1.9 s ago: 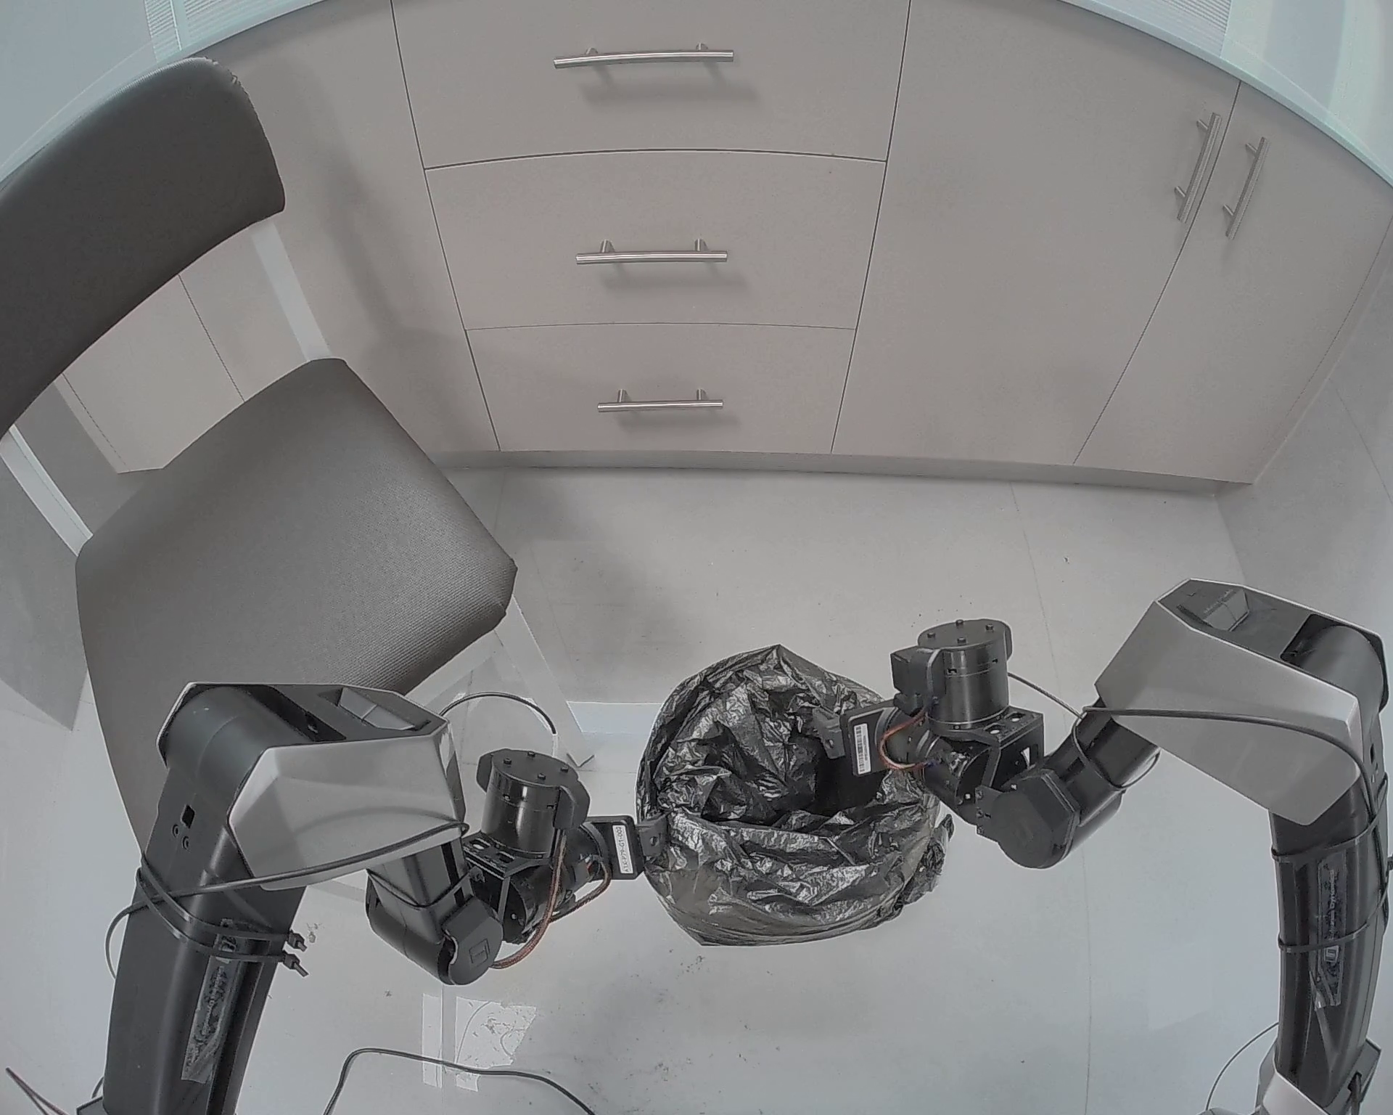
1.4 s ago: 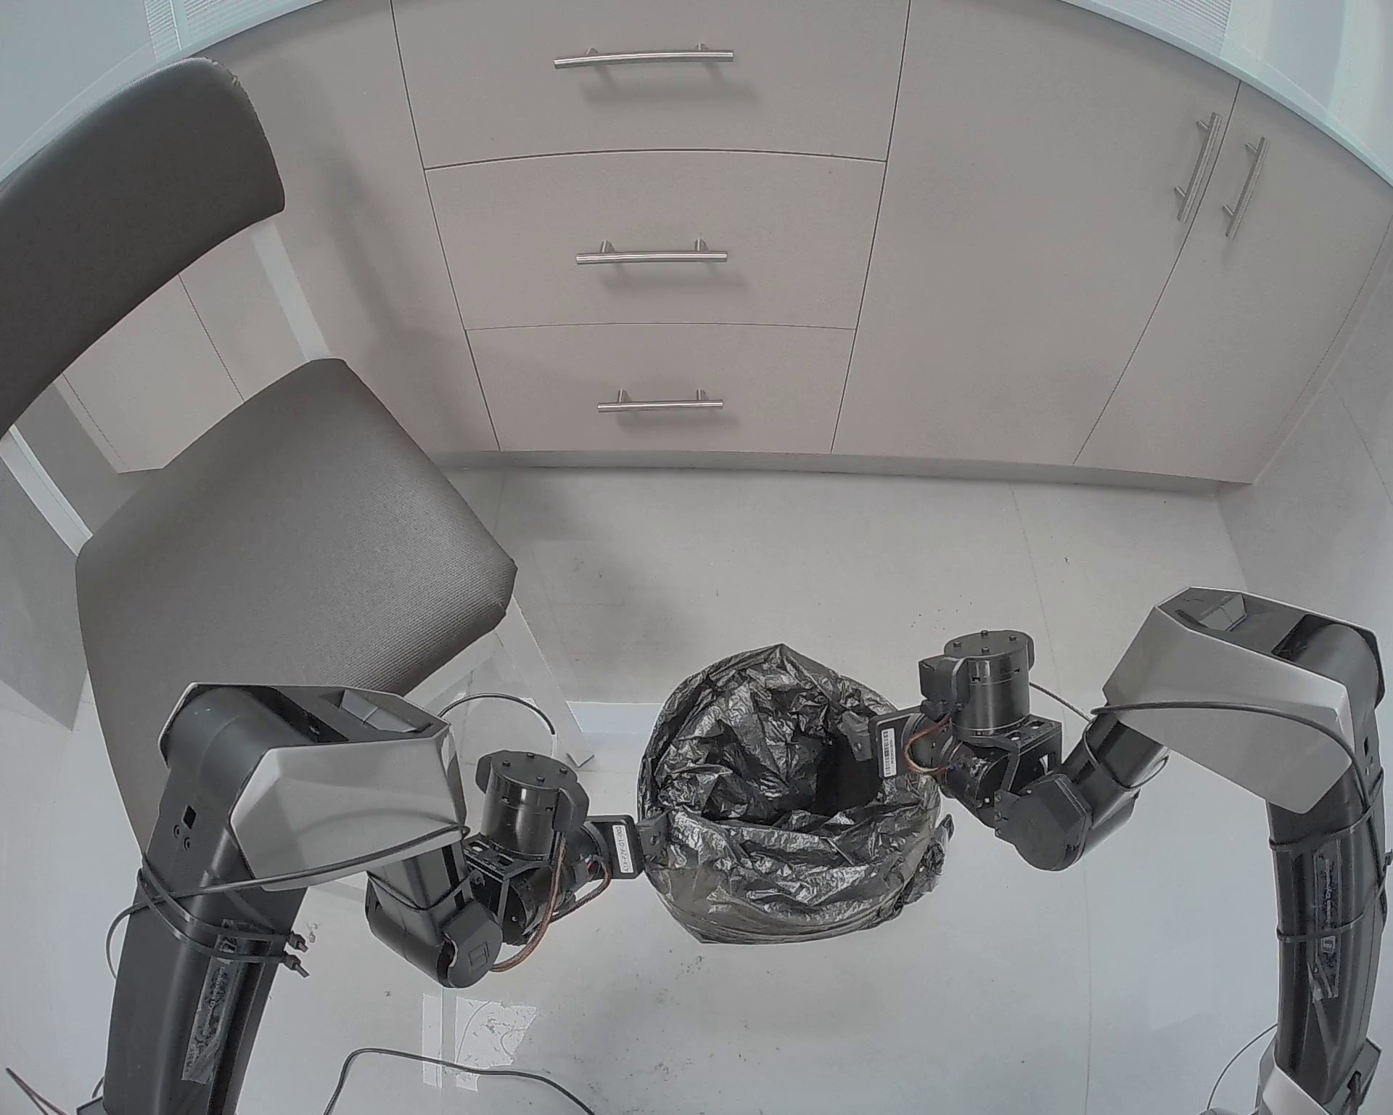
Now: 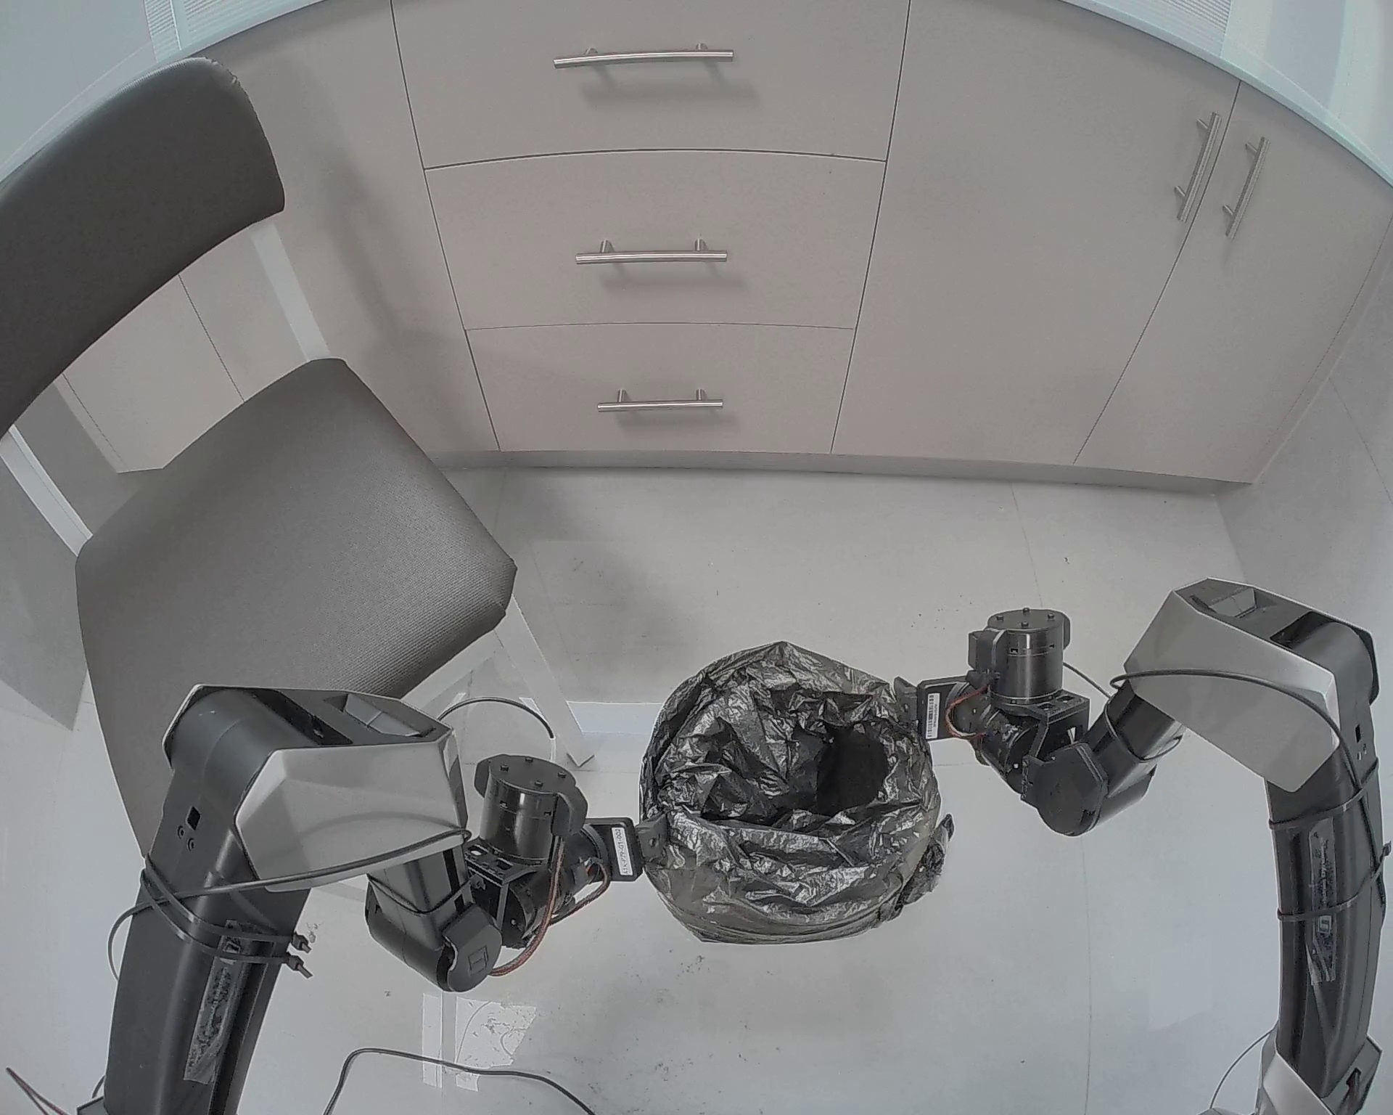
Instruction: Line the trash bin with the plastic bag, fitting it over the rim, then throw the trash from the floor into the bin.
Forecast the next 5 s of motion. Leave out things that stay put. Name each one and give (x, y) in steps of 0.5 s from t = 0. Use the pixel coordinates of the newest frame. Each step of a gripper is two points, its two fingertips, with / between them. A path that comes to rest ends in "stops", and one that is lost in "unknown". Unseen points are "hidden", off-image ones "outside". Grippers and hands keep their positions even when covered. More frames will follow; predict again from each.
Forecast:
robot's left gripper: (571, 822)/(665, 820) (571, 822)/(665, 819) (571, 823)/(665, 820) (563, 820)/(657, 816) (540, 774)/(644, 778) (622, 779)/(738, 794) (629, 763)/(741, 773) (589, 762)/(694, 775) (573, 780)/(673, 805) (613, 774)/(723, 788) (698, 802)/(815, 817)
robot's right gripper: (903, 676)/(992, 666) (874, 686)/(969, 672) (855, 728)/(947, 712) (869, 768)/(959, 751) (877, 711)/(968, 716) (876, 738)/(962, 744) stops

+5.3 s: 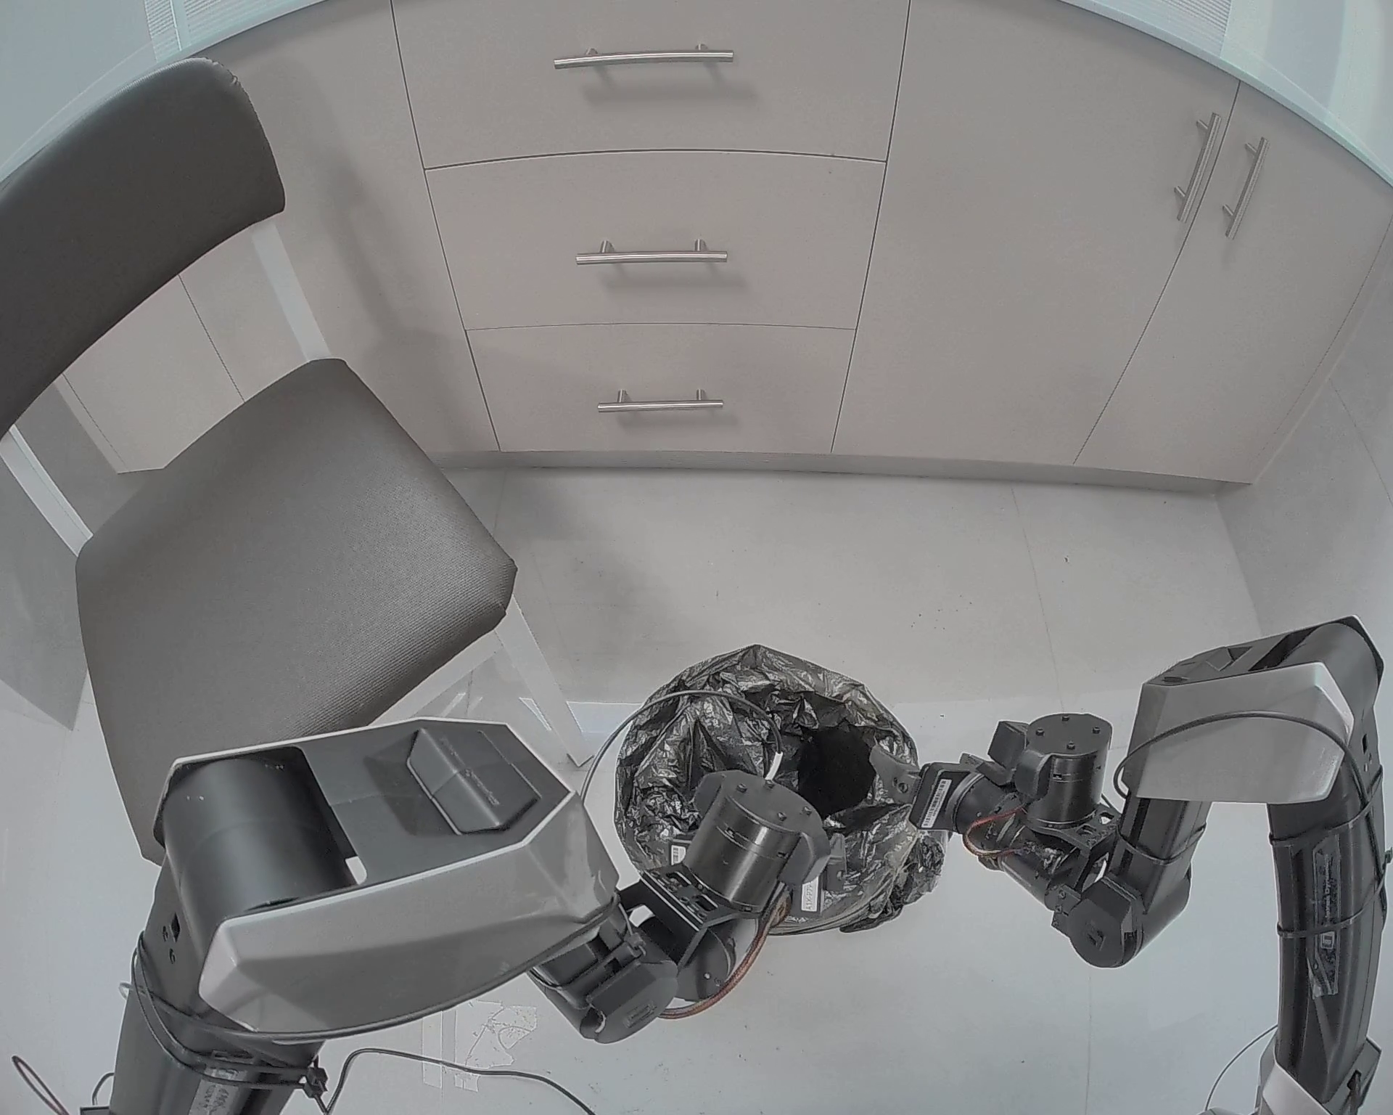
robot's left gripper: (720, 838)/(835, 846) (765, 871)/(878, 863) (770, 827)/(881, 811) (752, 849)/(859, 836) (745, 882)/(854, 877) (758, 891)/(871, 886) (753, 824)/(878, 805) (622, 772)/(767, 745) (193, 642)/(302, 611) outside/(41, 830) (35, 922)/(106, 932)
robot's right gripper: (879, 748)/(963, 754) (876, 750)/(960, 756) (876, 754)/(959, 759) (876, 756)/(959, 761) (876, 760)/(959, 765) (876, 761)/(959, 766) (876, 763)/(959, 768) (878, 763)/(961, 768) (881, 765)/(964, 770) (879, 772)/(962, 776) (880, 776)/(963, 780)

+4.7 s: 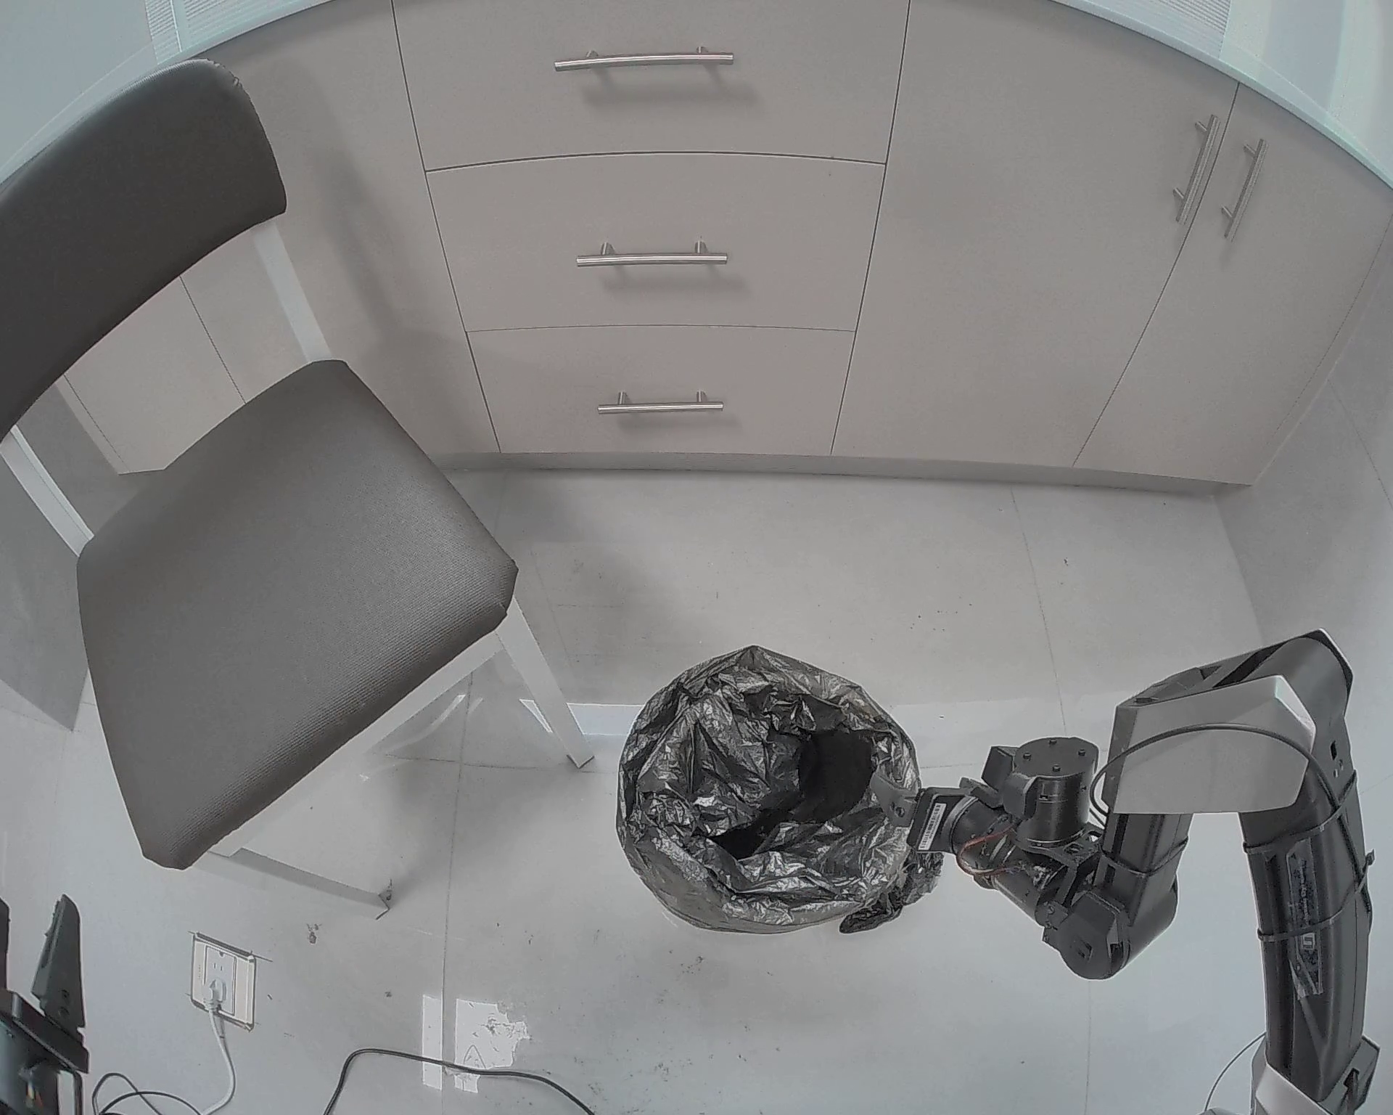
crumpled black and white trash: (897, 869) (897, 869) (897, 869) (897, 869) (897, 869) (897, 869) (897, 869) (897, 869) (903, 889) (915, 931) (925, 957)
robot's left gripper: (12, 909)/(75, 906) (40, 922)/(115, 939) (45, 928)/(132, 961) (59, 932)/(157, 983) stops
robot's right gripper: (879, 774)/(963, 778) (878, 778)/(962, 782) (877, 783)/(961, 784) (879, 782)/(963, 784) (916, 715)/(1003, 723) (1024, 629)/(1106, 645) (1007, 580)/(1085, 594) (978, 613)/(1053, 623) (917, 725)/(992, 723) (905, 896)/(980, 885) (900, 908)/(975, 898)

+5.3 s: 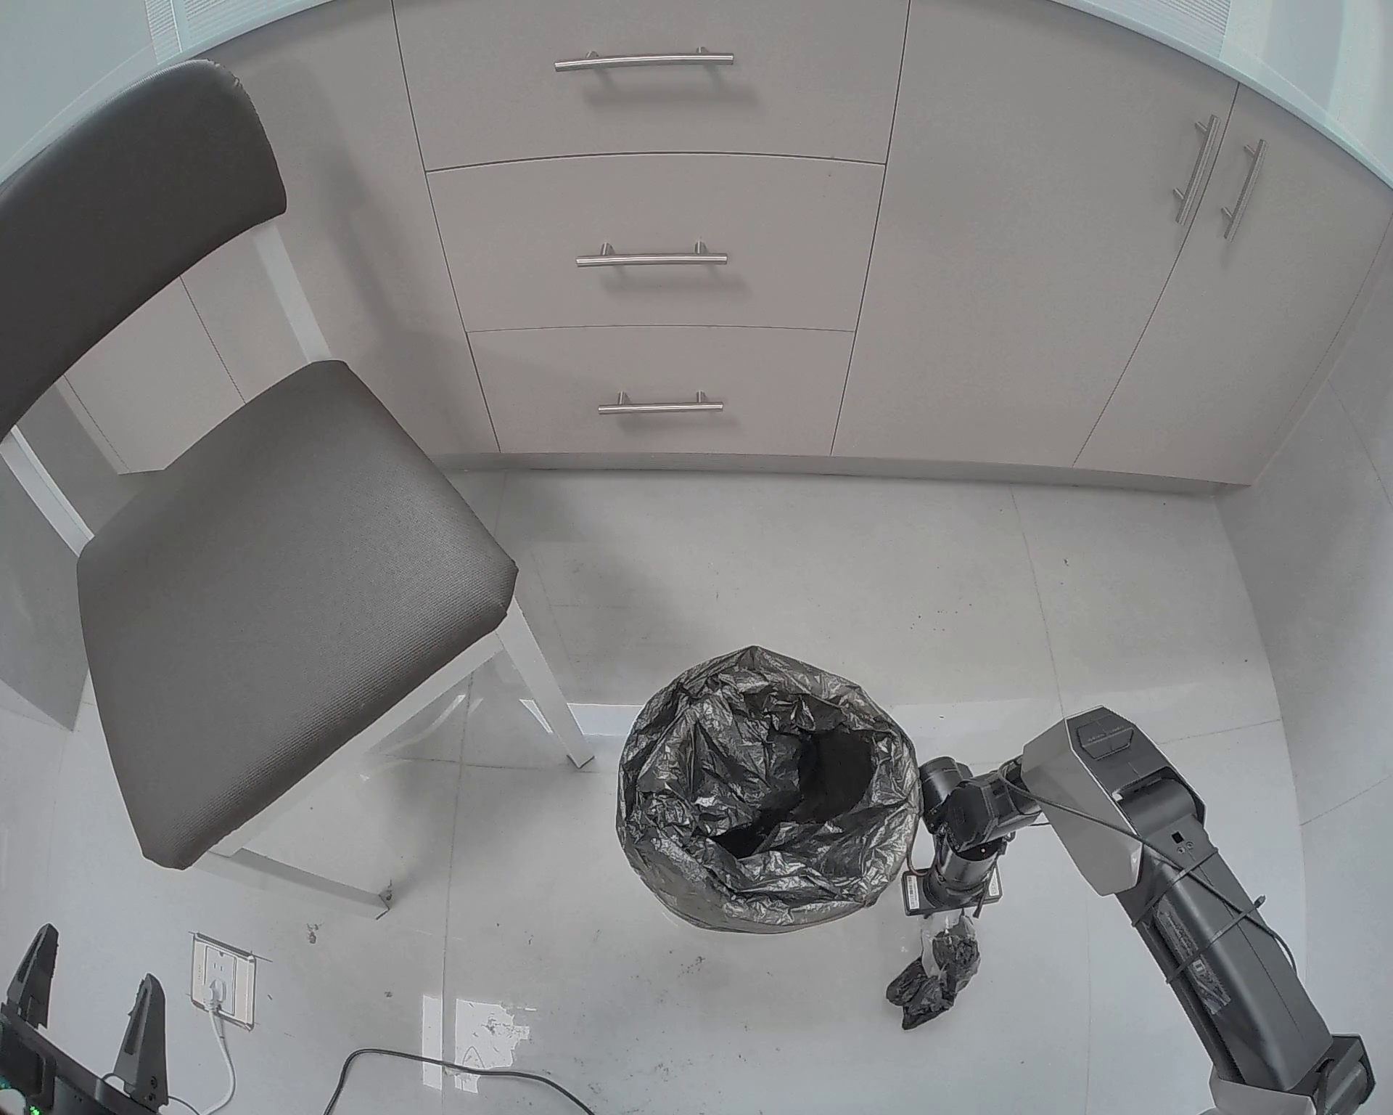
crumpled black and white trash: (931, 969) (985, 991) (1032, 979) (1070, 918) (962, 868) (835, 806) (789, 800) (803, 791) (803, 794) (797, 801) (794, 804)
robot's right gripper: (931, 911)/(950, 908) (979, 970)/(986, 968) (1034, 926)/(1042, 923) (1061, 852)/(1071, 849) (932, 783)/(943, 778) (775, 711)/(785, 704) (719, 700)/(727, 692) (755, 689)/(763, 681) (716, 725)/(804, 645) (725, 724)/(796, 658) (771, 705)/(775, 702)

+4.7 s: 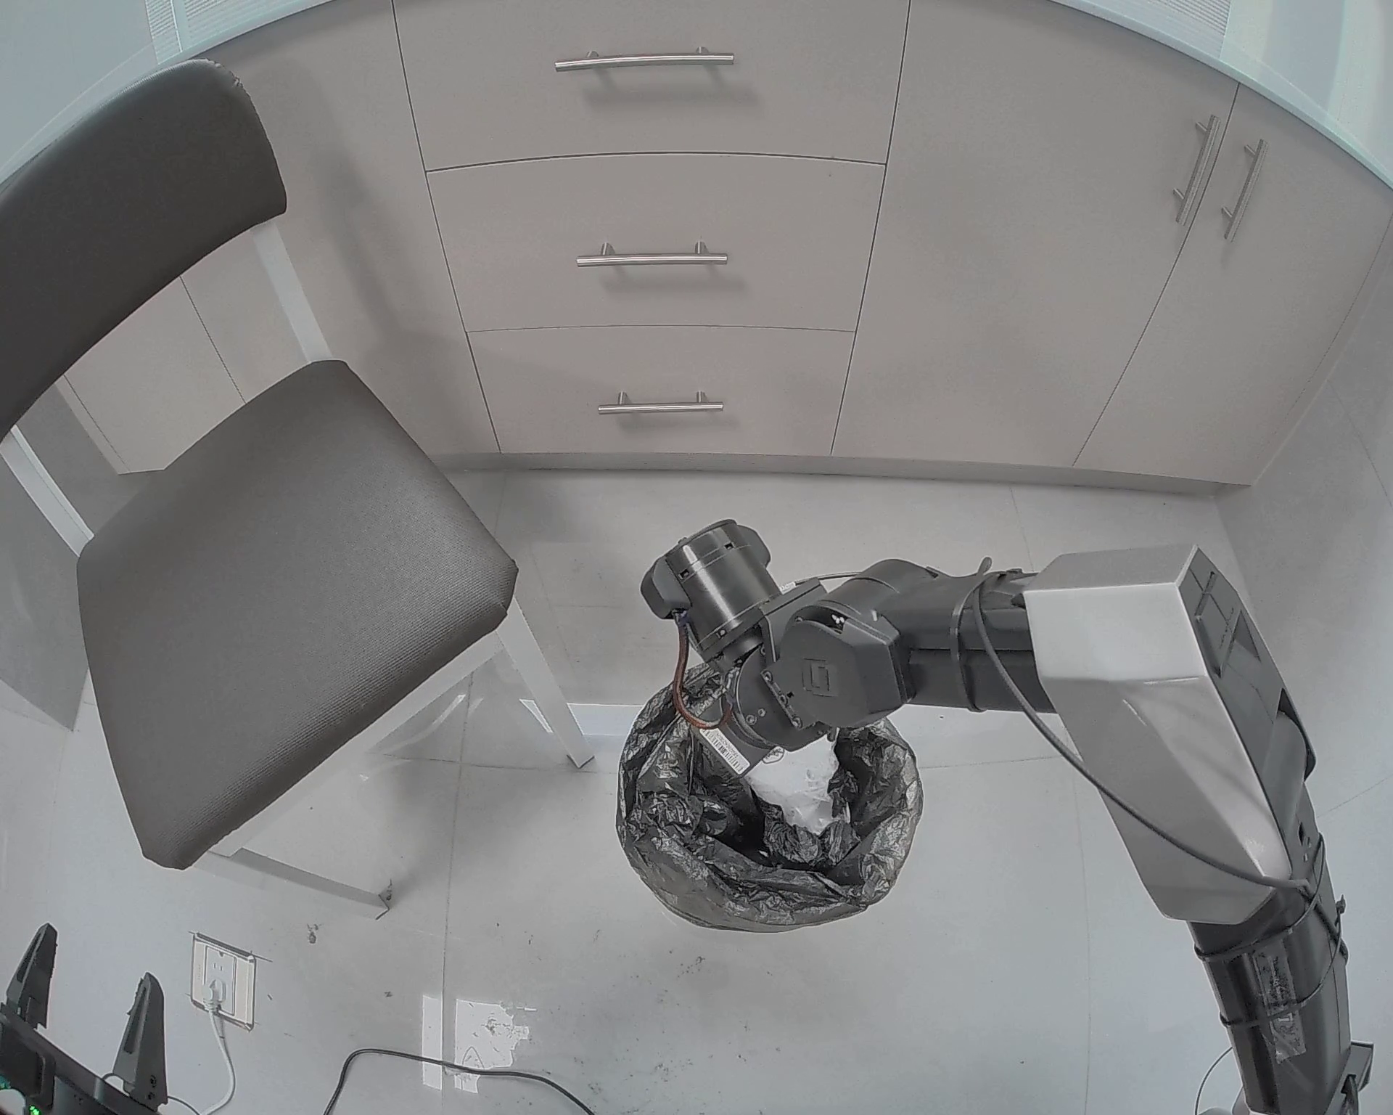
robot's right gripper: (754, 702)/(766, 691) (785, 711)/(789, 708) (795, 748)/(799, 746) (767, 739)/(771, 736) (778, 773)/(782, 771) (787, 802)/(790, 800) (786, 783)/(790, 780) (860, 729)/(864, 726) (1082, 569)/(1086, 565) outside outside

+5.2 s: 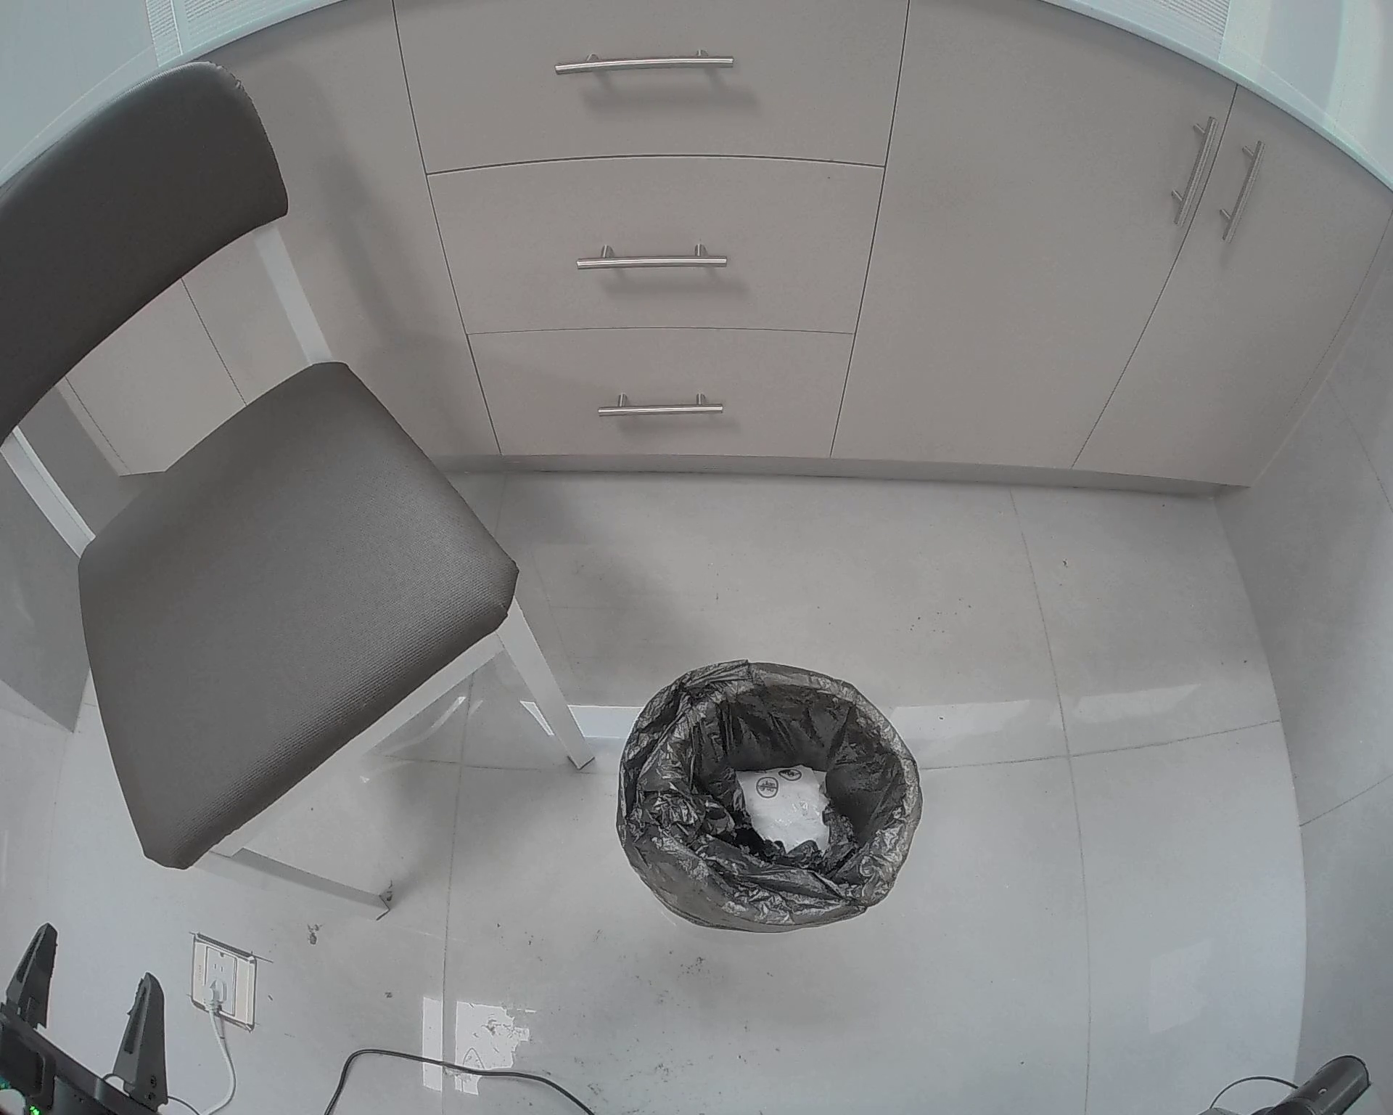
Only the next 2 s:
robot's right gripper: outside outside outside (1344, 918)/(1347, 915) (1339, 922)/(1342, 920)

